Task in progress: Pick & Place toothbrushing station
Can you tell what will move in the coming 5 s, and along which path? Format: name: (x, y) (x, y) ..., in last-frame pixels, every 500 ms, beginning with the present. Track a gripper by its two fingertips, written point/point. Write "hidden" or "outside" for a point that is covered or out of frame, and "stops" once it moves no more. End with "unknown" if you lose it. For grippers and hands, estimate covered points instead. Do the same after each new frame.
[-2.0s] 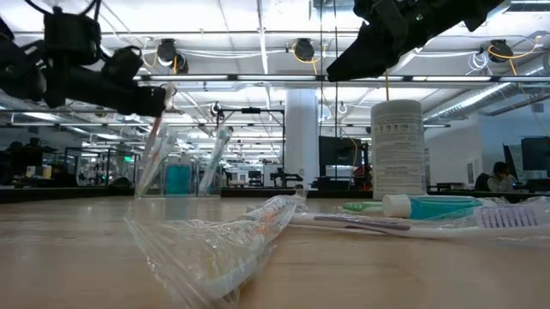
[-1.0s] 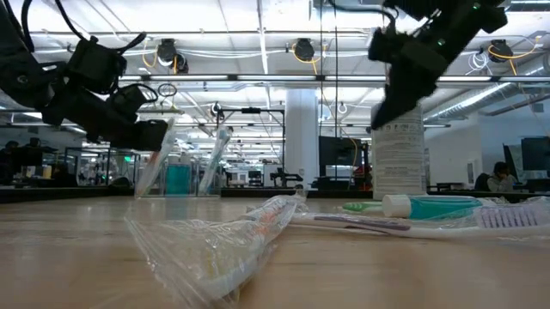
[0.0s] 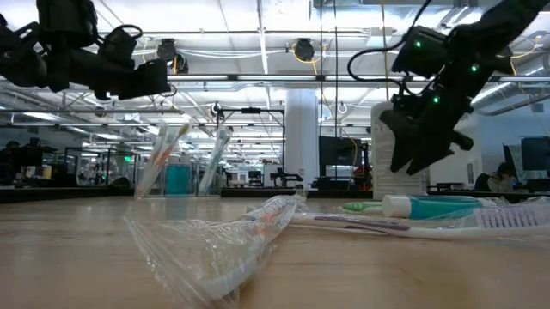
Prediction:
wrapped teal toothbrush: hidden hidden (406, 197) (371, 122) (330, 70) (301, 78) (298, 88) (286, 120) (257, 132) (227, 145) (198, 157)
robot's left gripper: (159, 90)/(171, 88) (159, 84)/(171, 82) (158, 82)/(170, 79) (188, 61)/(193, 55) (234, 59)/(233, 45) (289, 77)/(291, 64) (293, 79)/(294, 73) (286, 107)/(286, 106) (232, 91)/(233, 91) (202, 136)/(203, 136) (199, 155)/(207, 155)
robot's right gripper: (399, 163)/(414, 165) (407, 185)/(419, 188) (411, 195)/(412, 195) (347, 108)/(347, 108) (314, 45)/(314, 45) (282, 58)/(282, 58) (283, 68)/(283, 68) (290, 98)/(291, 103) (304, 127)/(308, 130) stops

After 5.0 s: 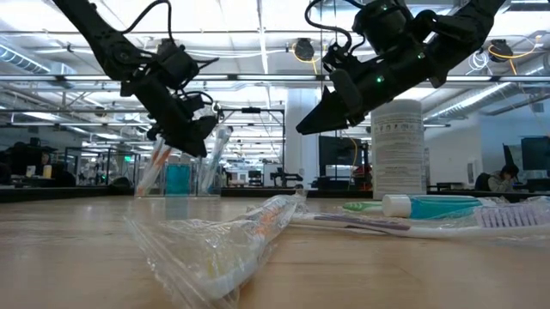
wrapped gray-purple toothbrush: (279, 203) (279, 203) (279, 203) (279, 203) (279, 203) (279, 203) (281, 203) (281, 201) (263, 183) (205, 127) (185, 138)
robot's left gripper: (199, 155)/(207, 155) (199, 116)/(210, 115) (222, 92)/(230, 85) (241, 131)/(238, 127) (283, 149)/(288, 140) (296, 150)/(279, 163) (292, 181)/(270, 195) (283, 212)/(267, 222) (261, 207)/(259, 208) (223, 101)/(223, 101) (182, 76)/(182, 76)
robot's right gripper: (304, 128)/(308, 130) (304, 128)/(308, 130) (303, 127)/(307, 130) (312, 139)/(314, 142) (331, 161)/(330, 160) stops

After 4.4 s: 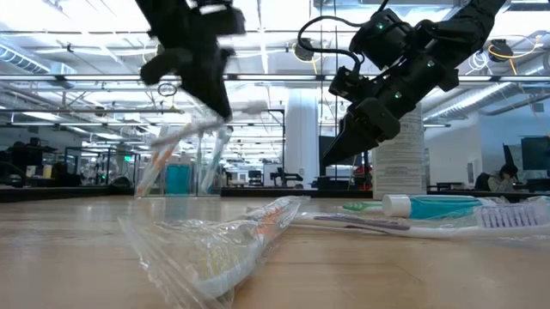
wrapped gray-purple toothbrush: (209, 125) (189, 136) (170, 146) (154, 155) stops
wrapped green toothbrush: (417, 207) (417, 207) (417, 207) (417, 207) (417, 207) (417, 207) (417, 207) (428, 207) (456, 206) (484, 205) (497, 205)
robot's left gripper: (230, 120)/(230, 120) (187, 81)/(187, 81) (160, 113)/(160, 113) (159, 148)/(160, 148) (144, 159)/(154, 159) (152, 141)/(163, 140) (154, 116)/(165, 113) (165, 76)/(172, 70) (162, 76)/(170, 72) (162, 83)/(170, 79) (165, 101)/(173, 93)
robot's right gripper: (329, 159)/(328, 158) (328, 159)/(328, 158) (316, 145)/(317, 145) (317, 146)/(318, 146) (319, 148)/(319, 148) (318, 148)/(319, 148) (321, 151)/(322, 151) (331, 158)/(330, 160) (411, 192)/(401, 193) (460, 163)/(453, 168) (498, 182)/(484, 180)

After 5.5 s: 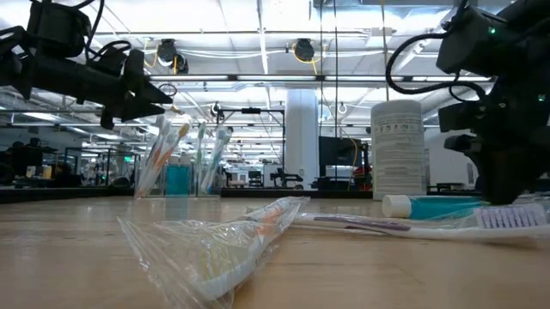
wrapped green toothbrush: (507, 205) (327, 39) (247, 14) (253, 110) (255, 116) (256, 122) (245, 136) (229, 102) (221, 118) (220, 130) (218, 142)
robot's left gripper: (166, 109)/(173, 100) (172, 95)/(176, 80) (191, 60)/(187, 39) (237, 103)/(242, 84) (276, 124)/(282, 107) (278, 122)/(280, 117) (269, 137)/(271, 134) (243, 103)/(245, 102) (235, 104)/(238, 104) (229, 125)/(232, 125) (228, 133)/(231, 134)
robot's right gripper: (492, 203)/(490, 202) (332, 65)/(331, 64) (249, 35)/(249, 33) (282, 109)/(281, 107) (284, 113)/(283, 111) (285, 119)/(284, 113) (288, 122)/(287, 110) (297, 135)/(299, 125) (304, 146)/(306, 137) (305, 147)/(305, 137) (293, 156)/(291, 146)

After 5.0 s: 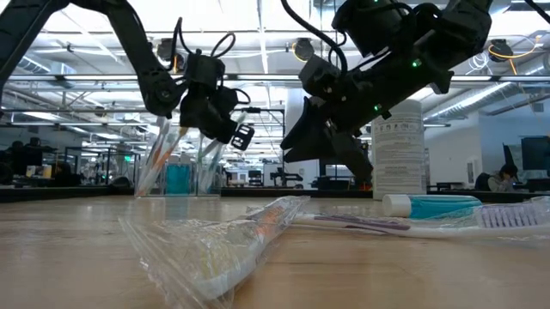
wrapped green toothbrush: (218, 142) (212, 148) (207, 153) (210, 146) (209, 141) (205, 154) stops
robot's left gripper: (228, 133)/(231, 134) (224, 144)/(227, 146) (220, 144)/(225, 146) (226, 123)/(227, 123) (221, 127)/(221, 127) (220, 138)/(220, 138) (215, 144)/(215, 144) (216, 140)/(216, 141) (203, 144)/(204, 146) stops

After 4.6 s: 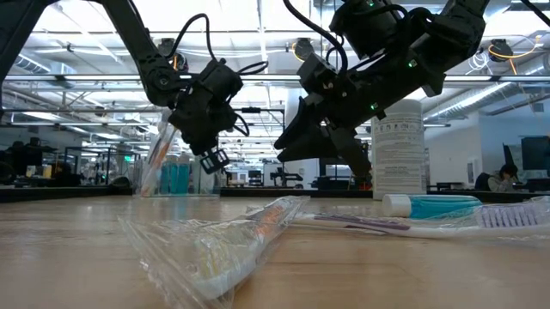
wrapped orange and white toothbrush: (238, 245) (238, 245) (238, 245) (238, 245) (238, 245) (238, 245) (240, 242) (284, 227) (243, 155) (214, 69) (195, 13)
wrapped purple and white toothbrush: (404, 224) (404, 224) (404, 224) (404, 224) (404, 224) (404, 224) (402, 224) (368, 223) (318, 216) (298, 213) (298, 213)
robot's left gripper: (202, 144)/(203, 146) (202, 146)/(205, 148) (206, 146)/(217, 154) (216, 99)/(229, 103) (243, 82)/(251, 72) (257, 76)/(247, 60) (292, 153)/(238, 167) (264, 238)/(257, 240) (240, 137)/(238, 137) (216, 72)/(216, 72) outside
robot's right gripper: (287, 156)/(284, 146) (287, 155)/(285, 146) (287, 155)/(285, 147) (285, 156)/(279, 149) (281, 147)/(278, 146) (295, 137)/(289, 141) (368, 162)/(349, 165) (372, 175)/(353, 175) (335, 142)/(319, 143) (380, 56)/(363, 68) (412, 73)/(395, 85)

